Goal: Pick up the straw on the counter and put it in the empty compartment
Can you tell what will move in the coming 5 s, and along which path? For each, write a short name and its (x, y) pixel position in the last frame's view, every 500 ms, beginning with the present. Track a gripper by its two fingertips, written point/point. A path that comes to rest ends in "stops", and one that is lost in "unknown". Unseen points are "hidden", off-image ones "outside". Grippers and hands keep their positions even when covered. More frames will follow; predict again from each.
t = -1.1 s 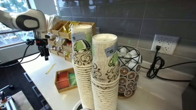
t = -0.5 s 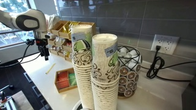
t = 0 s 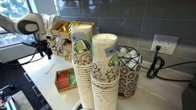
yellow straw: (51, 68) (51, 68) (51, 68) (51, 68) (51, 68) (50, 67) (49, 59) (48, 51) (47, 44) (49, 36) (50, 29)
gripper: (50, 59)/(43, 57) (52, 60)/(44, 59) (53, 59)/(45, 58) (53, 63)/(44, 62) (55, 64)/(48, 64) (54, 65)/(52, 65) (53, 63)/(53, 63) (50, 53)/(50, 53) (48, 37)/(48, 37) (49, 32)/(49, 32) (49, 21)/(49, 21)

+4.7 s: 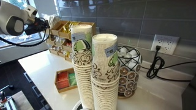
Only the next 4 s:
yellow straw: (50, 34) (50, 27) (54, 23) (56, 24) (57, 26) hidden hidden hidden hidden
gripper: (50, 27)/(49, 27) (50, 20)/(49, 20) (52, 15)/(52, 15) (55, 15)/(54, 16) (57, 15)/(54, 16) (53, 13)/(47, 15) (48, 14)/(40, 16) (44, 14)/(35, 17) (41, 16)/(31, 17)

